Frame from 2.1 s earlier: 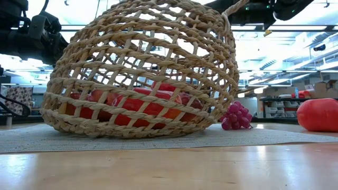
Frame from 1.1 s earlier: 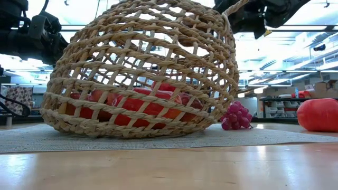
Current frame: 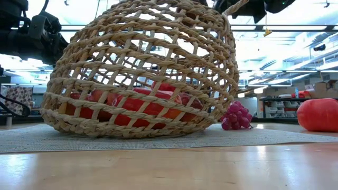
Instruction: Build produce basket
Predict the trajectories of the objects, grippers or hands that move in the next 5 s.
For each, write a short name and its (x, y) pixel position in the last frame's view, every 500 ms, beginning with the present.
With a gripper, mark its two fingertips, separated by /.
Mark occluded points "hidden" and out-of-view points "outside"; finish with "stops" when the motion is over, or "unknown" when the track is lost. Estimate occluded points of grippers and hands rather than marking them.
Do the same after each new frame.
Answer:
dark purple fruit: (192, 13) (201, 1) hidden hidden (192, 0) (183, 5) (171, 22) (170, 37) (171, 46) (173, 55) (138, 88)
robot's right gripper: outside/(185, 10) outside outside outside outside outside outside/(163, 14) (167, 13)/(160, 28) (170, 19)/(160, 35) (171, 36)/(161, 49) (171, 35)/(161, 50)

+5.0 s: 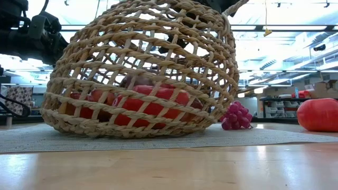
red tomato: (321, 115) (321, 115) (321, 115) (321, 115) (321, 115) (320, 114) (320, 113) (295, 89) (241, 35) hidden hidden
robot's right gripper: (171, 35)/(161, 50) (180, 4)/(173, 19) (214, 15)/(212, 27) (250, 54)/(251, 65) (293, 88)/(289, 94) (314, 109)/(309, 112) (316, 117)/(311, 121) (284, 89)/(282, 98) (231, 31)/(233, 41) outside outside

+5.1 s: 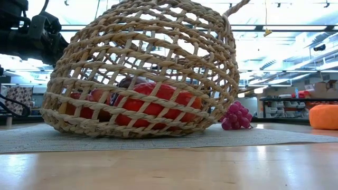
red tomato: hidden (203, 0) (203, 1) (202, 0) hidden hidden hidden (189, 6) (177, 27) (171, 54) (179, 67)
robot's right gripper: outside outside outside outside outside outside outside outside (174, 10)/(169, 26) (161, 51)/(158, 61) (175, 62)/(172, 69)

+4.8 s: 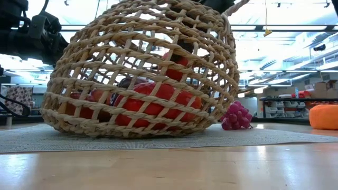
dark purple fruit: (133, 92) (133, 92) (133, 92) (133, 92) (111, 92) (107, 92) stops
red tomato: (176, 65) (183, 69) (199, 82) (209, 86) (169, 97) (161, 99) stops
orange: (327, 117) (327, 117) (327, 117) (327, 117) (327, 117) (327, 117) (327, 117) (327, 117) (327, 117) (326, 117) (295, 103)
robot's right gripper: (171, 59)/(168, 67) (177, 62)/(173, 70) (177, 63)/(175, 72) (176, 40)/(174, 51) (201, 16)/(201, 28) (248, 46)/(254, 55) (301, 87)/(305, 89) (307, 98)/(313, 98) (326, 108)/(326, 106) outside/(333, 115) (326, 111)/(324, 109)

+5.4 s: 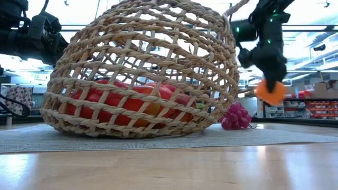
orange: (271, 91) (234, 34) (230, 4) (213, 3) (212, 4) (210, 3) (208, 2) (207, 2) (204, 2) (201, 1) hidden
robot's right gripper: (271, 92)/(276, 95) (236, 28)/(231, 47) outside/(224, 13) outside/(208, 16) (205, 9)/(211, 15) (203, 10)/(210, 14) (201, 5)/(208, 11) (200, 3)/(206, 11) outside/(201, 10) outside/(200, 12) outside

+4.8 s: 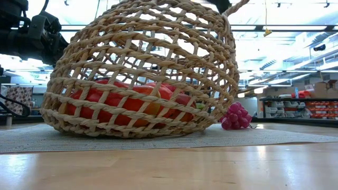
orange: hidden hidden (184, 10) (172, 35) (172, 60) (197, 86) (200, 100) (196, 102) stops
robot's right gripper: outside outside outside/(184, 18) (168, 42)/(169, 52) (173, 65)/(172, 65) (174, 32)/(175, 38) (191, 9)/(192, 22) outside/(219, 10) outside/(245, 10) outside/(254, 22) (270, 22)/(255, 45)

